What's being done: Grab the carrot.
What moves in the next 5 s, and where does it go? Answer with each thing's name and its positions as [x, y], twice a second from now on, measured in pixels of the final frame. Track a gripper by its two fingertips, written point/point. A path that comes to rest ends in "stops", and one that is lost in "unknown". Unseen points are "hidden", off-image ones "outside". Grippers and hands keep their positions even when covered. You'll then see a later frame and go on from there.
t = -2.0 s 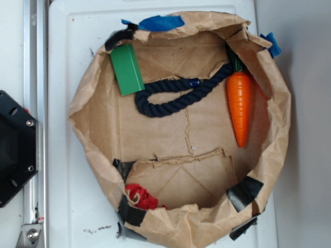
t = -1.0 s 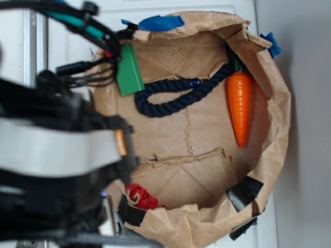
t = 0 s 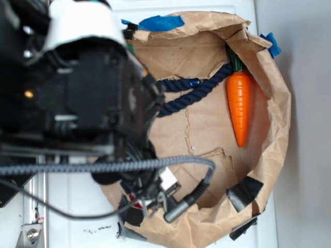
robot's right gripper: [115, 112]/[160, 166] [118, 98]/[167, 134] [137, 97]/[186, 122] [154, 100]/[201, 121] [162, 105]/[208, 121] [179, 102]/[227, 115] [175, 105]/[223, 114] [175, 109]/[224, 116] [188, 111]/[238, 117] [197, 113]/[245, 119] [203, 107]/[251, 114]

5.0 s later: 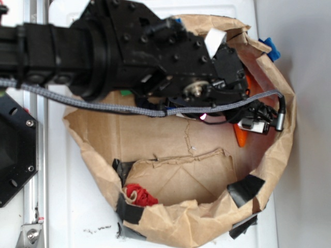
orange toy carrot: [238, 100] [238, 100] [238, 100] [238, 100] [238, 100] [237, 100] [235, 100] [234, 101] [232, 101] [230, 102] [229, 103]
robot's right gripper: [203, 107]/[251, 114] [203, 107]/[251, 114] [207, 101]/[255, 107] [193, 104]/[239, 110] [196, 104]/[243, 109] [204, 109]/[250, 113] [205, 112]/[249, 115] [204, 115]/[248, 120] [212, 116]/[245, 119] [216, 116]/[241, 119] [212, 117]/[237, 121]

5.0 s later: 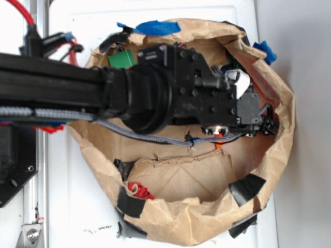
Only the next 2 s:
orange toy carrot: [229, 103] [217, 117] [195, 128] [185, 128] [178, 129]
robot's right gripper: [212, 117]/[237, 121] [198, 126]/[223, 140] [171, 136]/[195, 153] [146, 138]/[171, 160] [155, 132]/[181, 154]

